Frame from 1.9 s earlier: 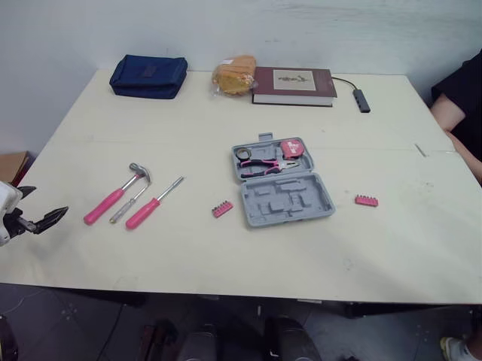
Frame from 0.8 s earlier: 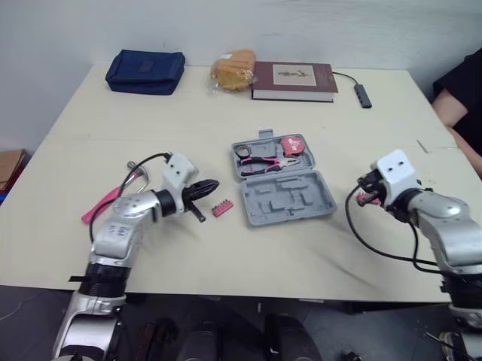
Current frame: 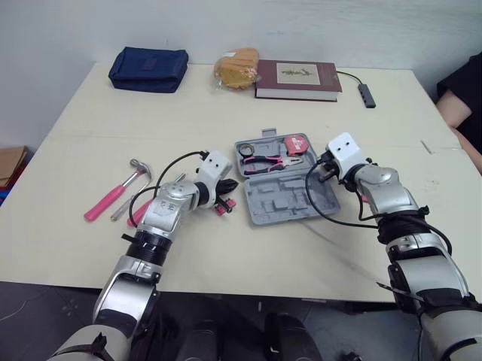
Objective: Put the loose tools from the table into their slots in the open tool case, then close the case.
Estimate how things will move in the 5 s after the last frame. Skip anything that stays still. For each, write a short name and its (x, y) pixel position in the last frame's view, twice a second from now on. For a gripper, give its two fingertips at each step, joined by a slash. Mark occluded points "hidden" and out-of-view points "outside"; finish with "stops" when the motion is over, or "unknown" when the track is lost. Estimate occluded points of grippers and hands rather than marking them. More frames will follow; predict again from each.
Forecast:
grey tool case: (286, 179) (284, 180) (282, 196) (279, 210) (275, 220) (270, 224) (269, 229) stops
pink bit holder: (222, 208) (222, 208) (227, 206) (225, 207) (221, 207) (216, 210) (215, 211) stops
left gripper: (237, 181)/(238, 184) (245, 177)/(245, 179) (247, 184)/(247, 187) (239, 201)/(239, 203) (230, 213)/(230, 216) (225, 218)/(225, 221) (201, 216)/(201, 219) (89, 202)/(107, 214) (29, 199)/(60, 215) (69, 196)/(96, 213) (106, 200)/(124, 213)
right gripper: (318, 163)/(319, 161) (313, 171)/(315, 168) (321, 196)/(322, 193) (318, 208)/(320, 206) (314, 217)/(315, 214) (309, 220)/(311, 218) (331, 229)/(332, 227) (414, 272)/(431, 258) (437, 282)/(472, 258) (379, 252)/(410, 216) (332, 237)/(355, 191)

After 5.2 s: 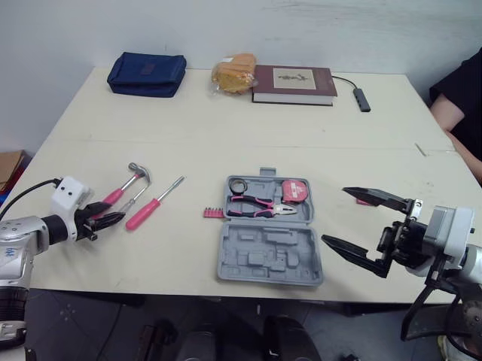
clear tester screwdriver: (127, 205) (127, 205) (133, 189) (159, 175) (200, 196) (242, 218) (267, 231) stops
left gripper: (112, 205)/(126, 214) (125, 203)/(134, 210) (134, 191)/(136, 194) (155, 176)/(157, 180) (194, 196)/(195, 200) (232, 216)/(234, 221) (257, 227)/(258, 235) (262, 223)/(263, 240) (271, 224)/(271, 238) (279, 228)/(278, 232) (274, 228)/(273, 231)
right gripper: (322, 237)/(342, 189) (307, 243)/(322, 191) (307, 241)/(324, 190) (310, 244)/(327, 195) (316, 255)/(335, 208) (323, 265)/(342, 220) (326, 271)/(345, 228) (323, 270)/(343, 227) (321, 268)/(342, 226) stops

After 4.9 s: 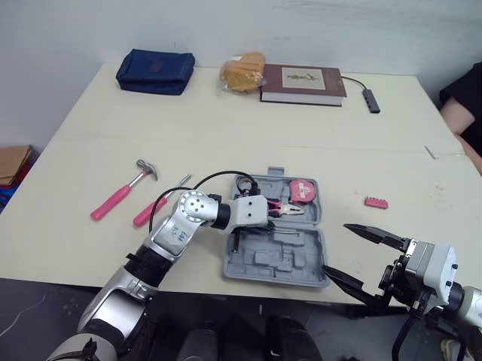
pink-handled hammer: (124, 190) (124, 190) (124, 190) (119, 194) (119, 194) (119, 194) (119, 194) (119, 195) (116, 197) (146, 185) (196, 194)
left gripper: (275, 227)/(273, 231) (273, 230)/(271, 233) (246, 197)/(244, 206) (86, 179)/(110, 201) (15, 204)/(50, 220) (89, 199)/(114, 219) (122, 192)/(143, 212) (101, 186)/(124, 199) (106, 194)/(119, 204) (139, 184)/(145, 195) (188, 191)/(192, 205)
right gripper: (322, 266)/(343, 225) (325, 265)/(348, 224) (368, 270)/(395, 230) (432, 278)/(475, 248) outside outside (313, 261)/(333, 217) (304, 256)/(323, 211) (303, 255)/(322, 210) (308, 257)/(326, 213) (320, 265)/(339, 222)

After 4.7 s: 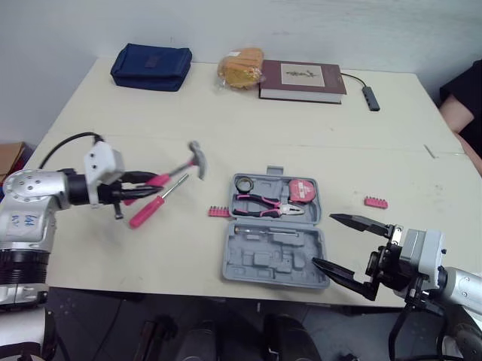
pink-handled hammer: (166, 176) (216, 206) (266, 237) (276, 244) (276, 244) (276, 244) (276, 244) (277, 244) stops
left gripper: (159, 175)/(163, 188) (208, 202)/(211, 216) (257, 229)/(259, 244) (271, 235)/(272, 250) (278, 230)/(279, 255) (285, 229)/(286, 251) (288, 238)/(287, 241) (281, 243)/(280, 247) (275, 245)/(273, 249) (260, 242)/(260, 248) (211, 225)/(217, 238)
right gripper: (312, 259)/(329, 215) (325, 269)/(345, 227) (339, 280)/(361, 239) (343, 282)/(366, 242) (342, 282)/(366, 243) (341, 282)/(365, 242) (341, 282)/(365, 243) (345, 284)/(370, 246) (351, 287)/(378, 249) (361, 289)/(391, 253) (382, 292)/(415, 260)

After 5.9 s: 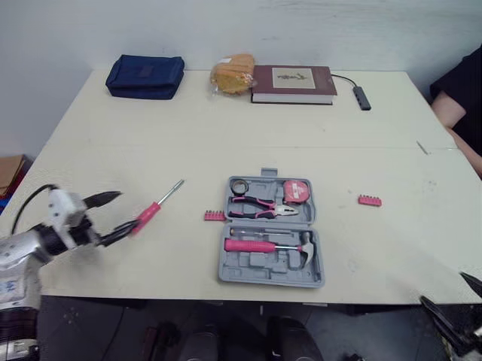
pink-handled hammer: (270, 247) (275, 246) (278, 245) (278, 245) (278, 245) (278, 245) (278, 245) (280, 243) stops
pink bit holder: (215, 216) (220, 214) (223, 212) (224, 211) (208, 214) (240, 255) (242, 255) (245, 252) (248, 249) stops
left gripper: (122, 193)/(141, 220) (185, 198)/(191, 228) (224, 203)/(223, 228) (228, 205)/(227, 217) (212, 207)/(211, 221) (244, 246)/(242, 262) (246, 247)/(243, 262) (252, 234)/(247, 254) (257, 220)/(251, 247) (257, 220)/(252, 244) (249, 238)/(247, 246)
right gripper: (420, 297)/(460, 272) (368, 284)/(398, 250) (336, 275)/(360, 236) (334, 272)/(359, 233) (339, 276)/(364, 237) (330, 276)/(352, 235) (331, 278)/(354, 239) (332, 280)/(355, 241) (333, 282)/(357, 244) (335, 284)/(358, 246) (336, 287)/(360, 249)

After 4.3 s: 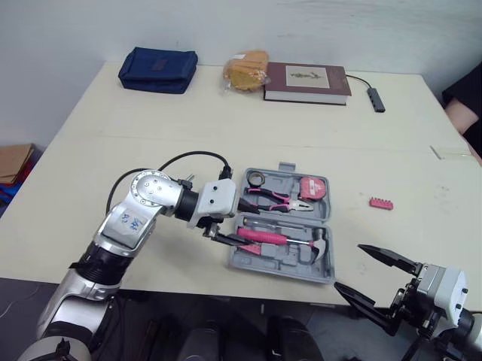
left gripper: (261, 212)/(254, 243) (252, 231)/(249, 245) (249, 243)/(248, 248) (208, 237)/(214, 243) (99, 217)/(122, 229) (94, 205)/(118, 225) (159, 198)/(173, 228) (224, 191)/(228, 231) (226, 192)/(231, 231) (230, 191)/(237, 231) (237, 187)/(244, 226)
right gripper: (334, 283)/(358, 245) (336, 286)/(360, 248) (338, 287)/(363, 250) (340, 287)/(365, 250) outside outside outside (382, 215)/(402, 194) (369, 217)/(390, 195) (362, 214)/(382, 193) (368, 215)/(388, 199)

